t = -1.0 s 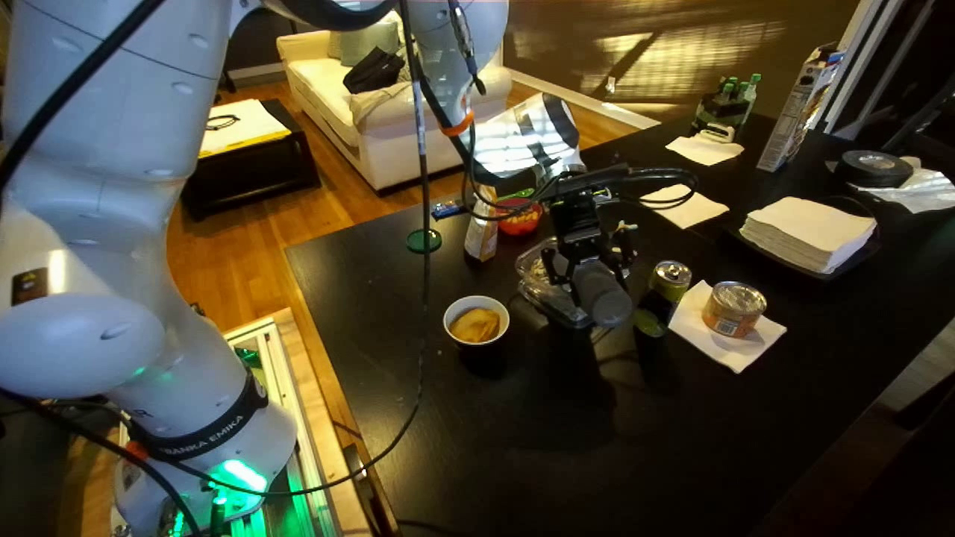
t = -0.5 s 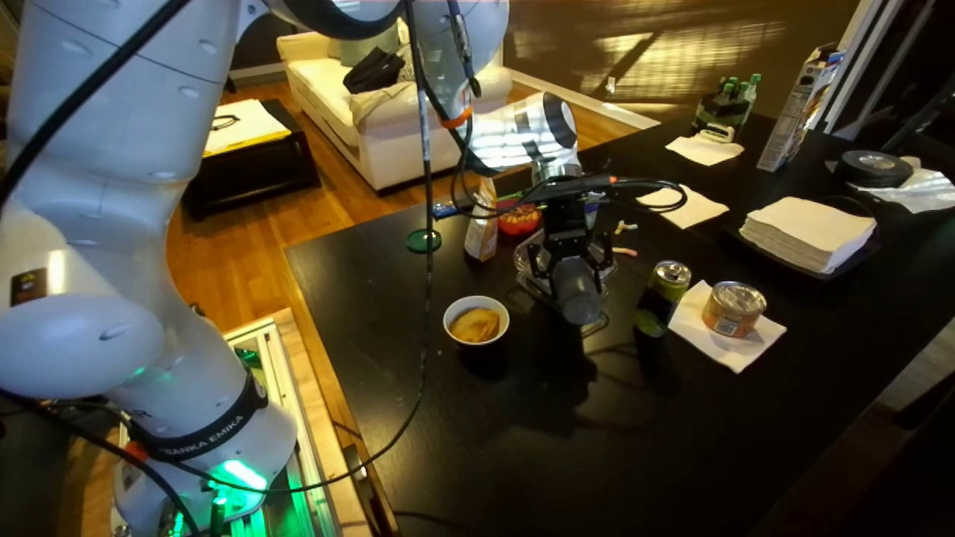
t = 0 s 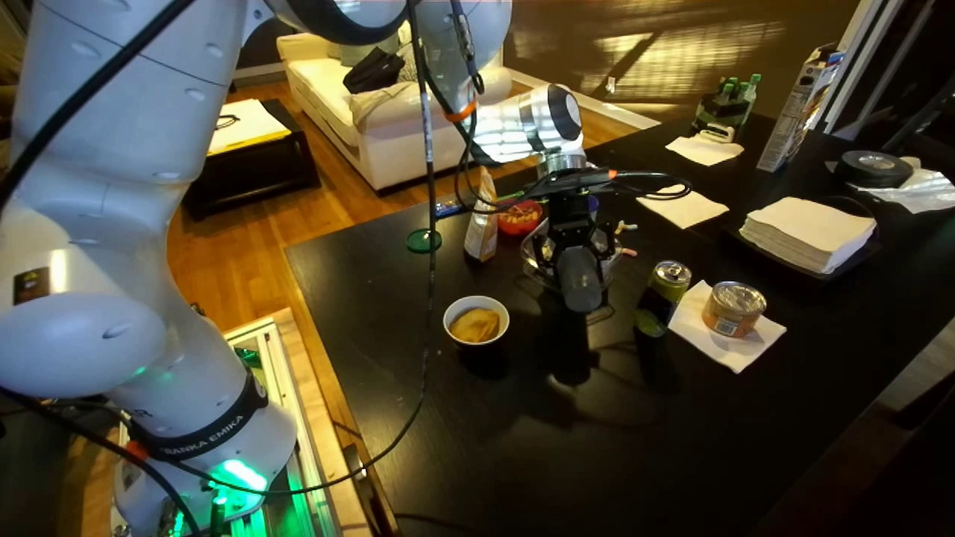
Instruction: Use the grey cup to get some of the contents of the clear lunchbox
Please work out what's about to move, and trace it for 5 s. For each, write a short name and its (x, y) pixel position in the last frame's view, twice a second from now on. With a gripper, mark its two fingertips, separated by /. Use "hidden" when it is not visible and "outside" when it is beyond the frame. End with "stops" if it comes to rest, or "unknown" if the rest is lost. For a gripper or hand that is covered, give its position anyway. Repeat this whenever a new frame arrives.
grey cup: (579, 276) (584, 273) (588, 275) (585, 273) (578, 267) (571, 264) (564, 261) (564, 262) (562, 269) (561, 276) (561, 285)
gripper: (601, 282)/(563, 288) (606, 279)/(568, 285) (613, 282)/(575, 287) (606, 281)/(567, 285) (598, 278)/(559, 281) (592, 270)/(554, 270) (583, 276)/(547, 272) (583, 278)/(547, 273) (576, 295)/(541, 285) (581, 299)/(546, 288) (584, 312)/(549, 300)

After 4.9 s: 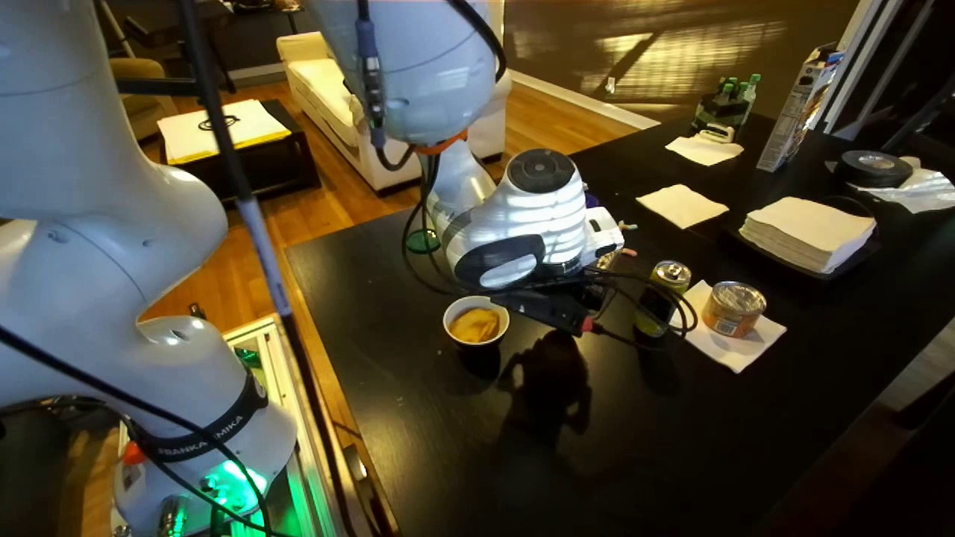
gripper: (583, 309)/(548, 297) (585, 316)/(549, 304) (584, 310)/(548, 302) (581, 312)/(539, 300) (596, 312)/(552, 293) (596, 307)/(551, 289) (579, 300)/(534, 283) (580, 305)/(535, 286) (566, 295)/(524, 275) (558, 281)/(520, 258) (551, 242)/(516, 220)

